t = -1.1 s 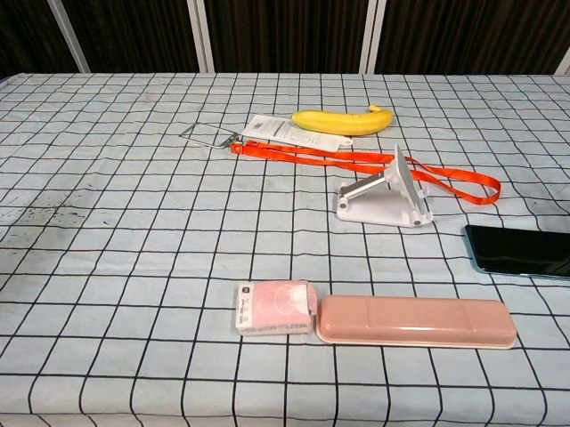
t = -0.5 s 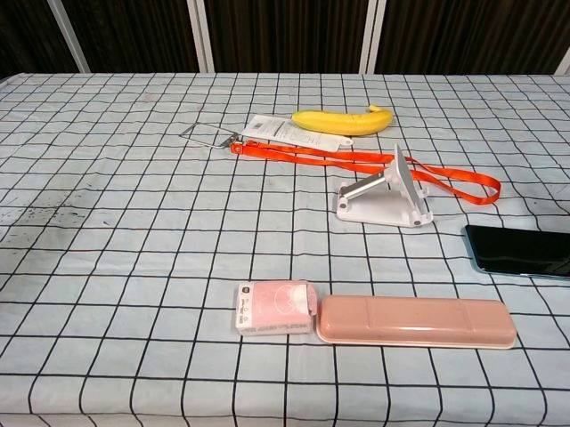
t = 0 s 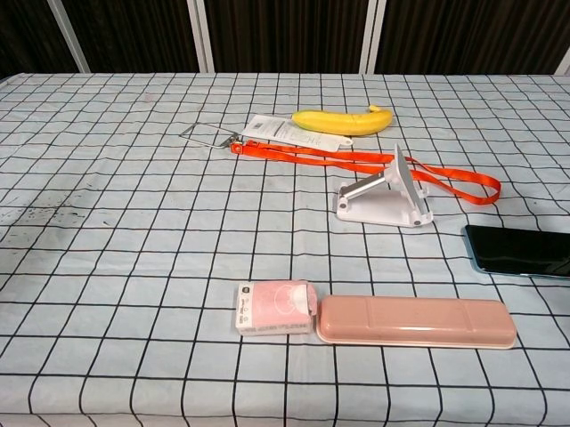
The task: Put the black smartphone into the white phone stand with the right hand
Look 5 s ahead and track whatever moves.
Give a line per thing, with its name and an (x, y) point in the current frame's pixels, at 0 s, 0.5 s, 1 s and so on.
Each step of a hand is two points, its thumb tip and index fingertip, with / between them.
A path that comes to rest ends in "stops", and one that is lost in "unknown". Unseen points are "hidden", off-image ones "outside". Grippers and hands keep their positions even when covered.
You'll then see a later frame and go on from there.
black smartphone: (533, 253) (533, 253) (533, 253) (533, 253) (533, 253) (533, 253) (533, 253) (533, 253) (534, 253) (526, 231) (497, 181)
five-fingered robot hand: outside (568, 200)/(546, 137) (568, 258)/(523, 187) (548, 271)/(518, 199) (541, 280)/(514, 213) (535, 279)/(513, 219) (533, 280)/(514, 225) (531, 281)/(515, 228) (532, 281)/(516, 229) (521, 257)/(508, 204) (492, 203)/(484, 154)

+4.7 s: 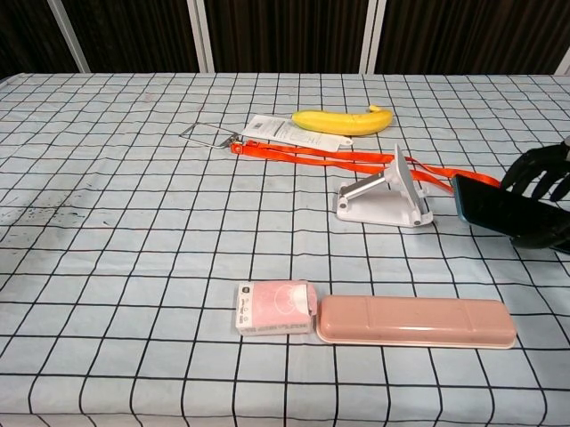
black smartphone: (521, 215) (481, 158) (445, 111) (427, 107) (414, 125) (411, 139) (411, 144) (411, 148) (410, 152) (403, 154) (402, 154)
five-fingered robot hand: (514, 241)/(502, 187) (477, 177)/(472, 131) (443, 125)/(444, 86) (424, 122)/(427, 82) (411, 139)/(414, 101) (407, 151)/(410, 114) (408, 157)/(410, 119) (408, 162)/(409, 125) (407, 166)/(407, 127) (407, 171)/(420, 115) (423, 179)/(445, 101)

